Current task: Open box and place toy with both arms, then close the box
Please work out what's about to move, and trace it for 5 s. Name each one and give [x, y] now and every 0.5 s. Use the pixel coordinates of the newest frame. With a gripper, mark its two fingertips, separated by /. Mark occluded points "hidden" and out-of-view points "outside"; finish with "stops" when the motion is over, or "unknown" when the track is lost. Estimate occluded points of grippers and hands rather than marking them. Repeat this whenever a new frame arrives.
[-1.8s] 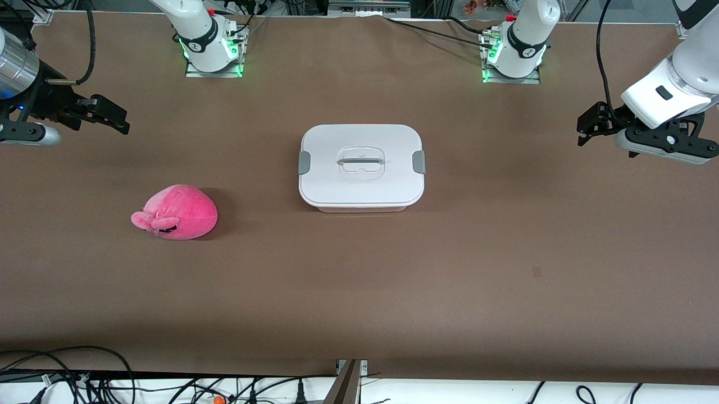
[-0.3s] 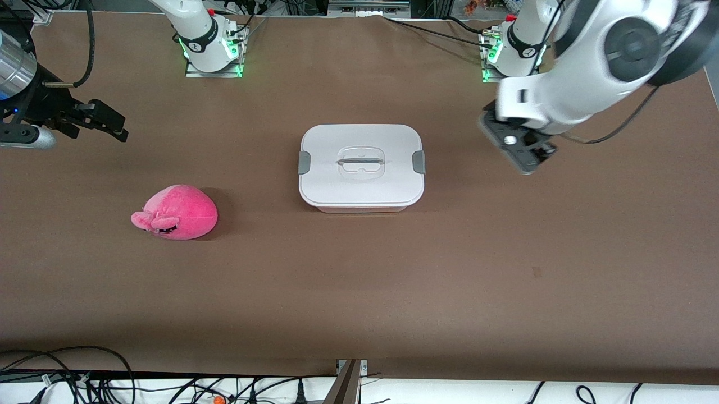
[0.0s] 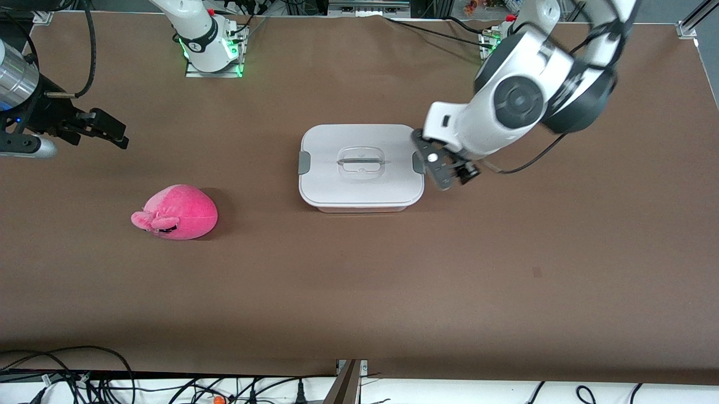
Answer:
white box lid with grey handle: [362, 165] [362, 165] [362, 165] [362, 165] [366, 162] [438, 139] [488, 139] [527, 141] [534, 144] [539, 146] [539, 146]
pink plush toy: [178, 212] [178, 212] [178, 212] [178, 212] [178, 212] [178, 212] [183, 210] [199, 205] [261, 183] [317, 165] [322, 169]
robot's left gripper: [435, 139]/[454, 172] [380, 153]/[388, 186] [364, 148]/[368, 178] [363, 157]/[364, 166] [365, 156]/[366, 158] [433, 130]/[434, 133] [513, 136]/[514, 139] [535, 143]/[536, 146] [549, 147]/[549, 150] stops
robot's right gripper: [80, 141]/[124, 145] [75, 142]/[119, 147] [94, 158]/[136, 156] [115, 197]/[152, 194] [134, 207]/[167, 206] [152, 209]/[180, 209] [163, 210]/[172, 210] [174, 200]/[176, 199] [243, 169]/[244, 167] [319, 150]/[319, 148] [326, 158]/[327, 156]

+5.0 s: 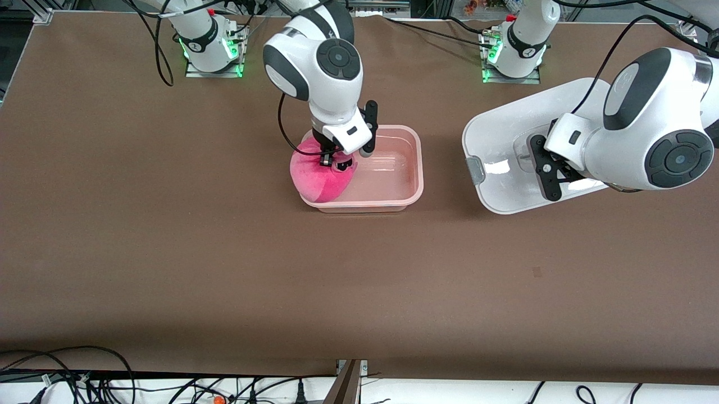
white box lid with grey handle: [539, 146] [539, 146] [539, 146] [538, 146] [536, 146] [529, 147] [477, 157] [425, 167] [378, 169] [363, 165] [364, 164]
pink plush toy: [322, 169] [334, 174] [344, 175] [355, 176] [363, 176] [370, 175] hidden hidden hidden hidden hidden
robot's left gripper: [549, 147]/[550, 150] [549, 147]/[550, 150] [549, 147]/[550, 150] [549, 147]/[549, 150] [545, 146]/[546, 149] [543, 146]/[544, 149] [526, 143]/[527, 146] [433, 158]/[433, 161] [375, 164]/[375, 166] [367, 161]/[367, 163] [362, 153]/[362, 155]
robot's right gripper: [326, 158]/[327, 156] [343, 162]/[344, 160] [349, 170]/[350, 165] [364, 187]/[374, 165] [306, 197]/[329, 170] [155, 214]/[192, 190] [71, 152]/[120, 141] [62, 124]/[108, 120] [68, 128]/[113, 123] [68, 136]/[114, 131] [70, 130]/[115, 125]

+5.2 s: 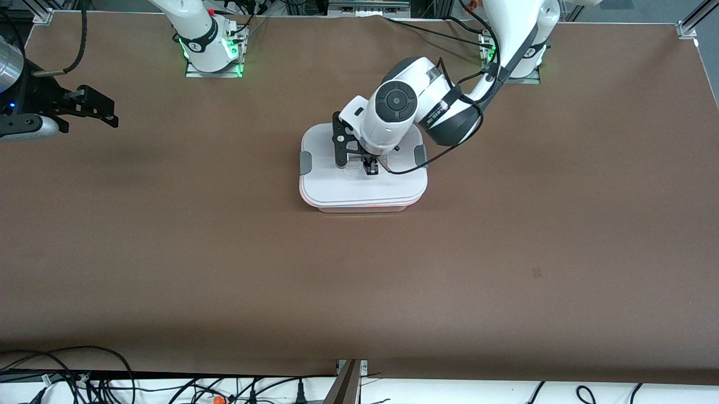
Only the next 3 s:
robot's left gripper: [365, 157]/[365, 159] [365, 161]/[365, 163] [364, 159]/[364, 162] [364, 158]/[364, 163] [397, 133]/[404, 161] [515, 132]/[544, 163] [598, 176]/[642, 193]

